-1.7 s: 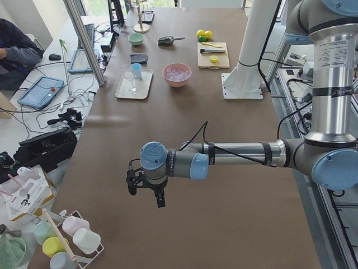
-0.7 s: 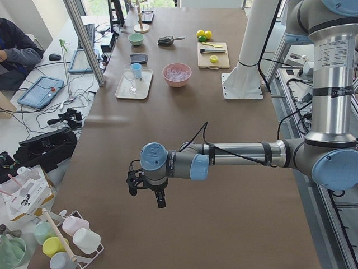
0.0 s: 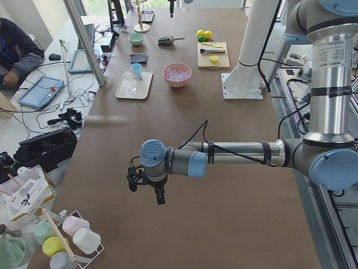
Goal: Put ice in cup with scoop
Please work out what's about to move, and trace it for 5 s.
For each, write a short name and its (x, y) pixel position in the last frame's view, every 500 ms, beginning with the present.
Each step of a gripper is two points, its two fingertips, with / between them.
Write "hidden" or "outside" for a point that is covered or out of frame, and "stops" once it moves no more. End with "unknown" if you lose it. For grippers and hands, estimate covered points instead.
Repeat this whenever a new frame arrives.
metal scoop: (168, 40) (168, 40) (168, 40) (168, 40) (168, 40) (169, 37) (169, 35) (168, 33) (167, 33) (172, 31) (175, 35)
robot's left gripper: (161, 199)/(159, 180) (153, 176)/(156, 160) (150, 147)/(157, 134) (155, 120)/(164, 109) (159, 103)/(169, 94) (162, 96)/(173, 89) (168, 90)/(180, 85) (170, 88)/(183, 84) (168, 92)/(181, 90) (171, 91)/(183, 90) (173, 90)/(185, 89)
robot's right gripper: (173, 20)/(174, 16) (175, 29)/(177, 25) (179, 38)/(181, 34) (181, 43)/(182, 38) (181, 44)/(182, 39) (182, 43)/(182, 41) (184, 40)/(184, 38) (179, 36)/(178, 35) (177, 33)/(175, 32) (178, 24)/(175, 24) (179, 23)/(176, 22)

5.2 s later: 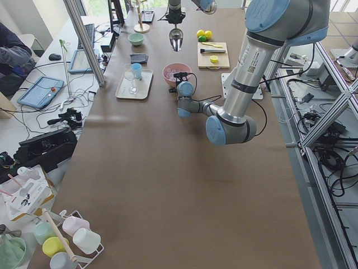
metal scoop: (176, 38) (176, 44) (176, 51) (176, 56) (176, 62) (175, 65) (175, 67) (175, 66) (175, 65) stops
robot's right gripper: (179, 25)/(176, 25) (180, 31)/(177, 32) (178, 35)/(176, 35) (178, 39)/(175, 40) (178, 44)/(175, 44) (179, 49)/(176, 49) (178, 55)/(176, 55) stops

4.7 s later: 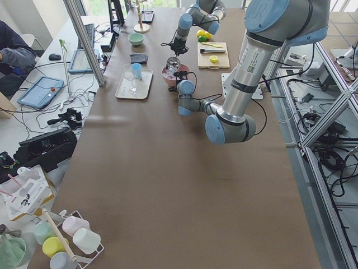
metal scoop: (173, 66) (176, 61) (178, 58) (176, 56) (174, 55) (169, 52) (158, 49) (149, 47) (148, 50) (146, 52) (145, 53)
robot's right gripper: (179, 57)/(177, 56) (181, 54)/(178, 53) (183, 53)/(181, 52) (182, 55)/(180, 54) (183, 56)/(181, 55) (178, 49)/(176, 48) (171, 45)/(169, 43) (167, 46)/(166, 44) (164, 46)/(163, 45) (162, 46)/(160, 45) (161, 45)/(159, 44)

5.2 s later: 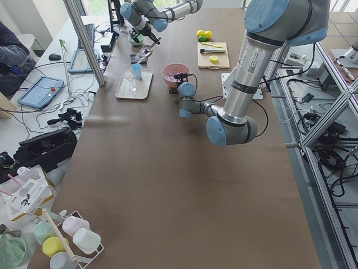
metal scoop: (145, 53) (145, 53) (145, 53) (145, 44) (144, 33) (154, 25) (169, 19) (170, 23) (168, 28) (169, 32) (169, 33)
robot's left gripper: (173, 92)/(185, 91) (173, 92)/(185, 90) (171, 91)/(183, 89) (171, 99)/(183, 96) (166, 114)/(178, 109) (156, 132)/(167, 124) (150, 165)/(156, 150) (163, 205)/(162, 184) (168, 210)/(164, 189) (163, 209)/(160, 188) (163, 208)/(161, 187)
robot's right gripper: (161, 45)/(159, 43) (160, 45)/(159, 44) (160, 44)/(159, 43) (160, 43)/(158, 42) (159, 29)/(158, 28) (174, 21)/(173, 19) (186, 20)/(185, 18) (186, 25)/(186, 24) (182, 32)/(182, 31) (182, 36)/(182, 35) (183, 38)/(183, 36)

